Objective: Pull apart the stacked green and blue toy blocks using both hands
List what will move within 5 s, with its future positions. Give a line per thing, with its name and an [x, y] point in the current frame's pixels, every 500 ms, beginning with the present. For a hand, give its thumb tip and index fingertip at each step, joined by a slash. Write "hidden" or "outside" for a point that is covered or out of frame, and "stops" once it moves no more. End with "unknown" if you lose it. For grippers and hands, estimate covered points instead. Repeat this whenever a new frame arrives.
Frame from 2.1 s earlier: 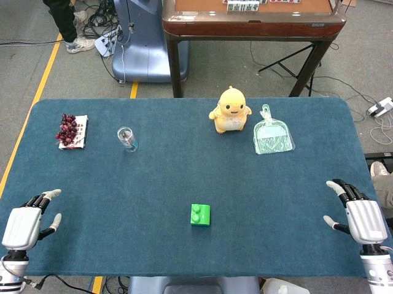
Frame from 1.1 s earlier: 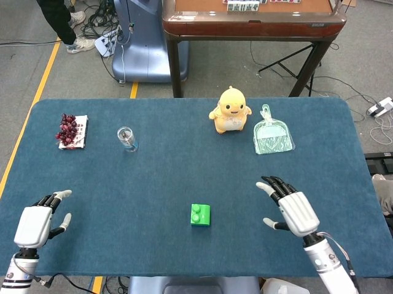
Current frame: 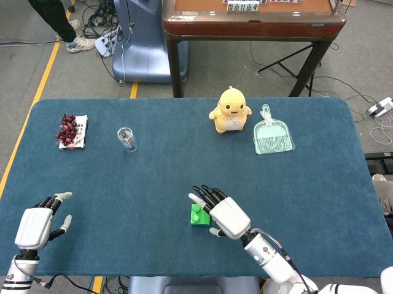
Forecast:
green toy block: [200, 214] [200, 214] [201, 213] [203, 208] [203, 208] [203, 209] [204, 208] [209, 198] [219, 183] [207, 183] [193, 188]
blue toy block: [200, 216] [200, 216] [201, 215] [203, 210] [203, 210] [203, 211] [203, 210] [206, 200] [211, 185] [199, 186] [185, 191]
left robot hand: [70, 216]/[71, 194] [71, 217]/[72, 195] [72, 219]/[74, 197] [74, 219]/[76, 197] [74, 219]/[76, 197] [75, 220]/[76, 198] [77, 219]/[79, 197] [95, 216]/[98, 190] [124, 212]/[127, 179] [150, 213]/[152, 175] [167, 214]/[168, 178]
right robot hand: [211, 230]/[189, 195] [204, 228]/[183, 193] [203, 225]/[182, 190] [210, 217]/[192, 181] [211, 219]/[195, 189] [209, 219]/[198, 195] [208, 218]/[200, 196] [213, 209]/[206, 186] [221, 196]/[215, 169] [210, 197]/[203, 169] [196, 201]/[190, 174]

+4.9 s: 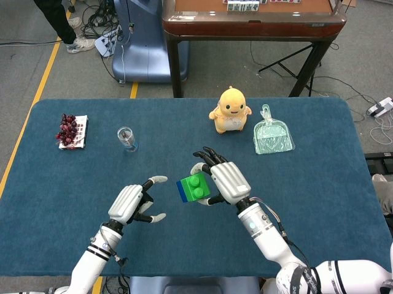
green toy block: [195, 187] [185, 191] [179, 192] [176, 192] [177, 192] [183, 189] [205, 187] [212, 184] [204, 177] stops
blue toy block: [187, 190] [177, 194] [170, 195] [168, 195] [167, 196] [169, 198] [177, 202] [176, 203] [160, 200] stops
left robot hand: [165, 215]/[166, 178] [173, 213]/[173, 178] [174, 211]/[173, 178] [175, 209]/[172, 179] [173, 208]/[170, 181] [171, 210]/[168, 184] [177, 215]/[176, 189] [179, 216]/[180, 186] [146, 211]/[146, 178] [98, 213]/[94, 180] [67, 226]/[61, 193]
right robot hand: [198, 200]/[192, 173] [188, 204]/[182, 178] [182, 205]/[176, 178] [179, 205]/[173, 178] [179, 206]/[174, 179] [186, 203]/[180, 176] [207, 199]/[203, 168] [224, 198]/[219, 160] [248, 197]/[246, 153] [283, 202]/[287, 157] [310, 211]/[321, 166]

